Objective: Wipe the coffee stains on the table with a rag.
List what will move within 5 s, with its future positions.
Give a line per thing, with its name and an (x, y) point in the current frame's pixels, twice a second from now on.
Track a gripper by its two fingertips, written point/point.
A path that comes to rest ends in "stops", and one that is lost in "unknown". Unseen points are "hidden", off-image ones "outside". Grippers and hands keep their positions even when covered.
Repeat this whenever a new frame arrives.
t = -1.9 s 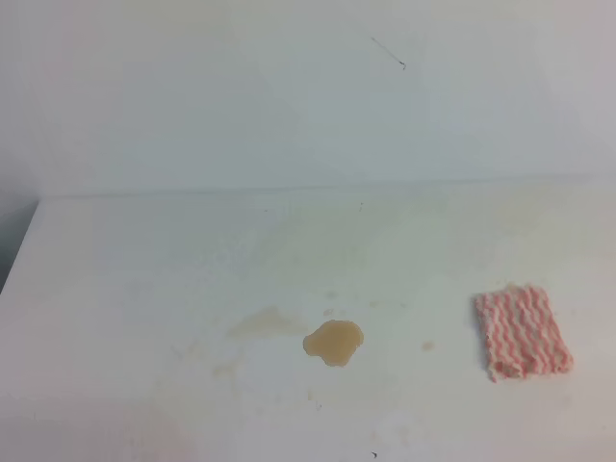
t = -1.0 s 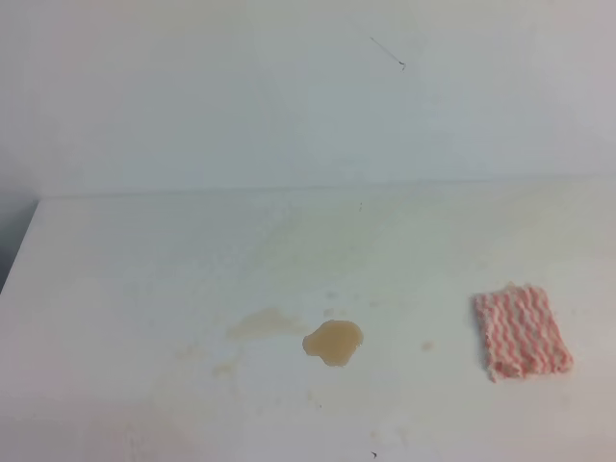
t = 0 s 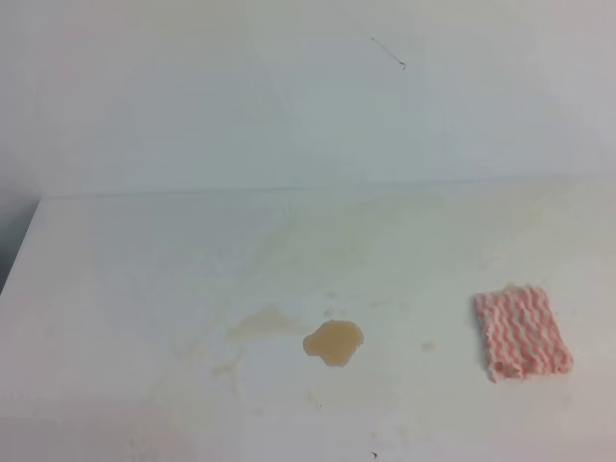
pink and white striped rag: (523, 333) (523, 333) (523, 333) (523, 333) (523, 333) (523, 333) (523, 333) (523, 333) (489, 327) (442, 322) (383, 325)
black robot gripper: outside outside outside outside outside outside outside (475, 328)/(488, 357) (451, 299)/(464, 334) (414, 279)/(424, 317) (359, 284)/(362, 324)

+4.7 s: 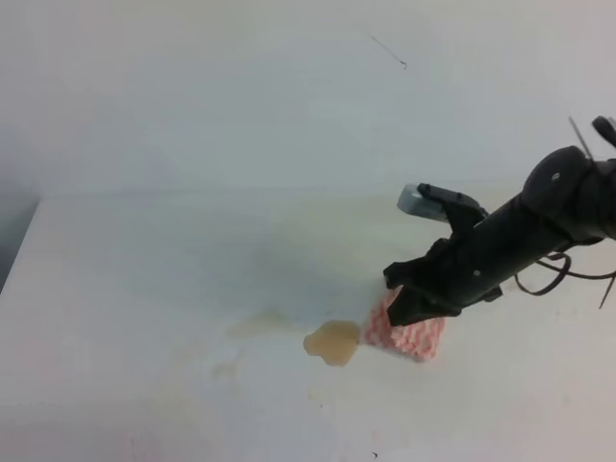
pink and white striped rag: (407, 322) (367, 327) (326, 332) (302, 334) (301, 331) (283, 328) (255, 325) (296, 301) (337, 276) (418, 247) (494, 266)
black robot gripper: (387, 279)/(392, 319) (341, 287)/(343, 327) (295, 295)/(294, 336) (273, 302)/(276, 337) (288, 308)/(304, 328) (268, 301)/(289, 314) (224, 287)/(244, 296) (265, 264)/(289, 271) (305, 241)/(334, 245) (389, 212)/(419, 220) (481, 241)/(504, 244)

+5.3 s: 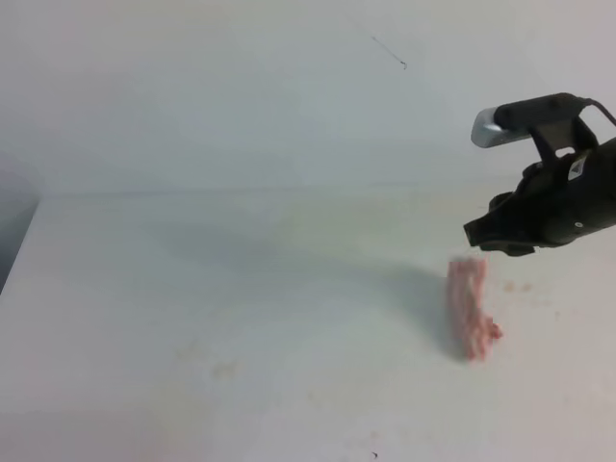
pink and white striped rag: (471, 309) (457, 313) stops
black robot gripper: (468, 236)/(491, 241) (492, 196)/(525, 194) outside outside outside outside outside outside outside outside outside

